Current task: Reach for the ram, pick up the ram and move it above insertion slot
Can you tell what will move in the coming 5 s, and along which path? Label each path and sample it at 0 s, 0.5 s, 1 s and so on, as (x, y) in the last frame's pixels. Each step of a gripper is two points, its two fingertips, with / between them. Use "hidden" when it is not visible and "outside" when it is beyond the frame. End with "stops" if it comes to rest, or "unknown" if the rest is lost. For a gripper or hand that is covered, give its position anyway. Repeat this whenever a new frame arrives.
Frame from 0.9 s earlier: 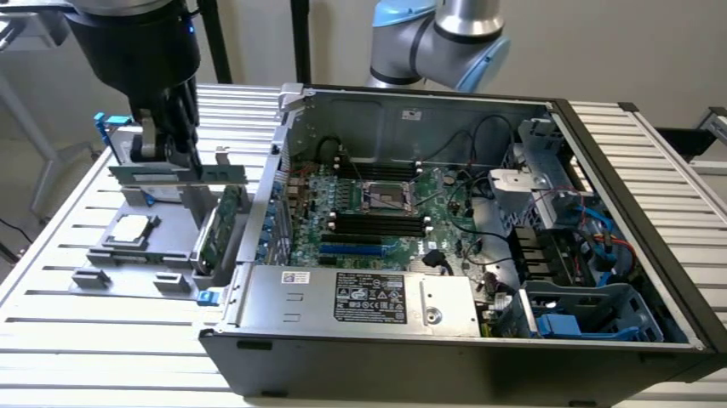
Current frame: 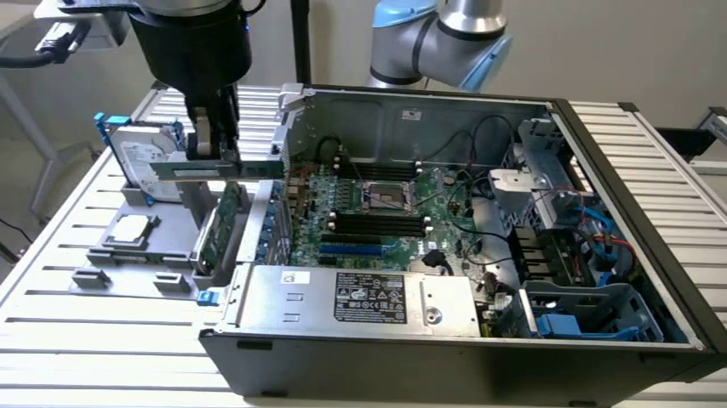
green RAM stick: (217, 170) (239, 170) (261, 170) (282, 171) (302, 171) (323, 171) (344, 170) (365, 170) (372, 166) (376, 161) (380, 156)
gripper: (234, 171)/(233, 174) (255, 170)/(255, 173) (276, 171)/(276, 173) (297, 171)/(297, 174) (317, 172)/(317, 175) (338, 173)/(339, 175) (359, 173)/(360, 176) (380, 173)/(381, 175) (388, 167)/(389, 169) (392, 161)/(393, 164) (393, 157)/(394, 160)

